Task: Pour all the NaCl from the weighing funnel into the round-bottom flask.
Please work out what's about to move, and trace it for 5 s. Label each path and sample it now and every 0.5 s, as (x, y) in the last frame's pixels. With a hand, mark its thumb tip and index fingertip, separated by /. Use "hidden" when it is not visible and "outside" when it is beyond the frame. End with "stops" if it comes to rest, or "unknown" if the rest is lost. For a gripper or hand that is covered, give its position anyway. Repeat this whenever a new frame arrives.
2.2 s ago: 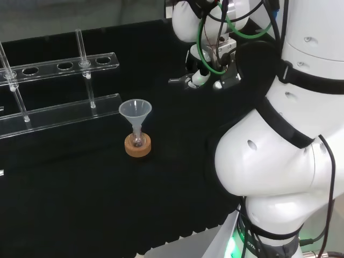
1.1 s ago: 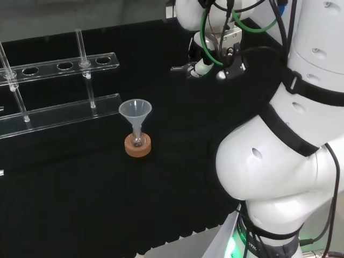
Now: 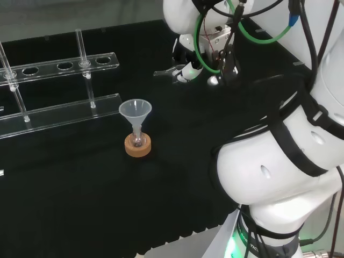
clear glass weighing funnel: (171, 73) (163, 82) (160, 88) (156, 90) (155, 92) (153, 94) (154, 95) (154, 93) (153, 92) (152, 92) (149, 93)
robot hand: (178, 78)/(179, 67) (172, 87)/(171, 76) (169, 92)/(167, 80) (166, 95)/(163, 83) (164, 97)/(161, 84) (164, 98)/(159, 85) (164, 98)/(159, 86) (164, 97)/(158, 84) (163, 95)/(157, 83) (162, 95)/(156, 83) (160, 96)/(153, 84)

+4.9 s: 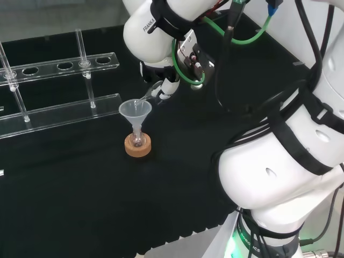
robot hand: (161, 96)/(153, 84) (159, 96)/(151, 83) (159, 93)/(150, 81) (159, 93)/(150, 81) (159, 94)/(150, 81) (159, 93)/(150, 81) (161, 93)/(152, 81) (162, 94)/(152, 82) (160, 92)/(149, 81) (156, 89)/(145, 78) (152, 89)/(141, 78)

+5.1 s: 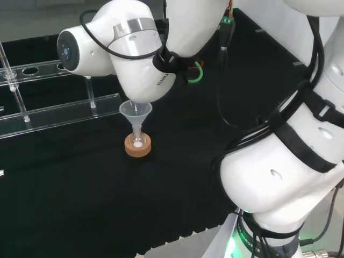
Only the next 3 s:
robot's hand: (147, 76) (147, 76) (146, 75) (143, 75) (143, 73) (140, 74) (140, 79)

